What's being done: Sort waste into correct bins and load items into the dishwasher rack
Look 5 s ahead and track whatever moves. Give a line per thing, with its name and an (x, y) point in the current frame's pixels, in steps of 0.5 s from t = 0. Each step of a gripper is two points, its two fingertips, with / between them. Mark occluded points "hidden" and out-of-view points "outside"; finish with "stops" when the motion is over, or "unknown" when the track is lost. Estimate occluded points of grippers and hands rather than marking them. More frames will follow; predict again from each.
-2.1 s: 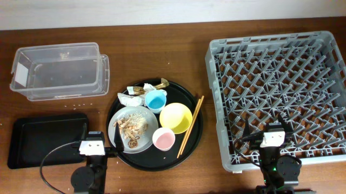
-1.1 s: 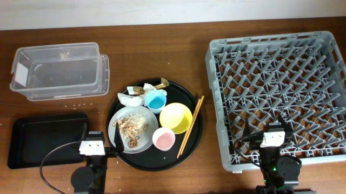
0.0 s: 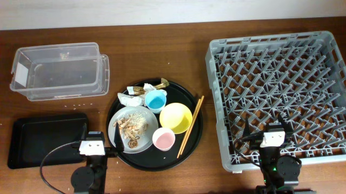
robot's left gripper: (86, 124)/(116, 123) (86, 124)/(116, 123) (86, 124)/(116, 123) (86, 124)/(116, 123) (86, 124)/(116, 123) (123, 121)/(148, 140) (118, 110)/(143, 122) (141, 92)/(163, 96) (117, 92)/(134, 85) (122, 102)/(137, 96) (124, 103)/(136, 98)

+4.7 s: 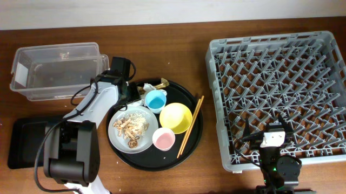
large white napkin: (131, 100) (131, 101) (126, 102) (122, 103) hidden (81, 75) (77, 78) stops
small crumpled white napkin: (151, 91) (151, 91) (142, 96) (134, 101) (134, 102) (134, 102) (134, 102) (134, 103) (132, 104) (121, 76) (76, 69)
gold foil wrapper: (148, 87) (148, 87) (147, 89) (146, 90) (146, 90) (146, 90) (146, 90) (145, 91) (144, 93) stops
robot's left gripper: (123, 101)/(136, 96) (129, 102)/(131, 101) (124, 97)/(124, 97) (105, 82)/(105, 82) (59, 38)/(61, 37) (64, 64)/(93, 55) (117, 98)/(137, 96) (121, 107)/(139, 104) (130, 108)/(132, 108) (120, 83)/(120, 83) (30, 62)/(54, 46)

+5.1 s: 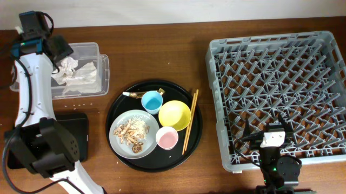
gold foil wrapper: (143, 94) (143, 94) (143, 94) (136, 89) (99, 68) (68, 67) (62, 74) stops
robot's left gripper: (39, 66)/(63, 50) (96, 82)/(118, 68) (130, 100)/(140, 85) (130, 97)/(133, 93) (112, 78)/(112, 78) (27, 66)/(31, 52) (33, 93)/(45, 63) (46, 130)/(62, 101) stops
robot's right gripper: (248, 117)/(278, 115) (248, 117)/(278, 115) (248, 117)/(278, 115) (248, 117)/(278, 115) (248, 117)/(278, 115) (248, 117)/(278, 115) (248, 117)/(278, 115) (248, 117)/(278, 115) (227, 152)/(241, 123) (197, 134)/(197, 110) (144, 139)/(165, 119)

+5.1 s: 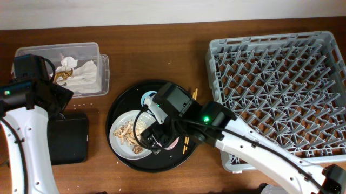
pink cup: (167, 138) (167, 138) hidden hidden hidden (258, 79) (253, 87) (249, 92) (256, 94) (260, 101) (261, 105)
robot's right gripper: (142, 142)/(163, 123) (149, 134)/(164, 130) (150, 138)/(161, 136) (151, 139)/(158, 137) (162, 133)/(162, 133) (264, 66)/(264, 66) (255, 83)/(255, 83) (259, 88)/(259, 88) (271, 94)/(271, 97) (293, 99)/(296, 103) (165, 127)/(183, 118)

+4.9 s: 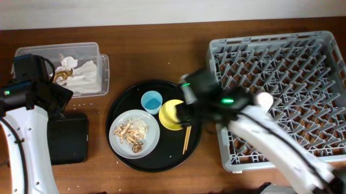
blue cup: (152, 102) (152, 102) hidden hidden hidden (249, 61) (250, 63) (251, 65) (253, 70) (257, 77) (257, 80)
robot's right gripper: (178, 115)/(195, 109) (133, 110)/(156, 94) (136, 105)/(144, 101) (142, 105)/(143, 105) (203, 50)/(203, 50) (257, 56)/(257, 56) (251, 55)/(251, 55) (250, 61)/(250, 61) (264, 71)/(264, 72) (260, 63)/(269, 67) (256, 69)/(256, 69)

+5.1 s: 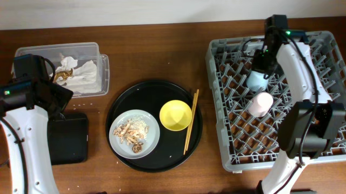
yellow bowl: (176, 115) (176, 115) (176, 115) (174, 112) (209, 89) (275, 64) (292, 71) (293, 83) (296, 93) (295, 96) (295, 96)
wooden chopstick: (190, 123) (190, 123) (190, 123) (188, 123) (176, 123) (162, 122) stops
robot's right gripper: (264, 72)/(264, 72) (250, 70)/(252, 71) (154, 116)/(165, 113) (157, 117)/(161, 116) (168, 79)/(168, 79) (273, 67)/(273, 67) (282, 63)/(282, 63) (292, 73)/(292, 73) (326, 90)/(325, 96) (313, 87)/(314, 88) (304, 97)/(304, 97)

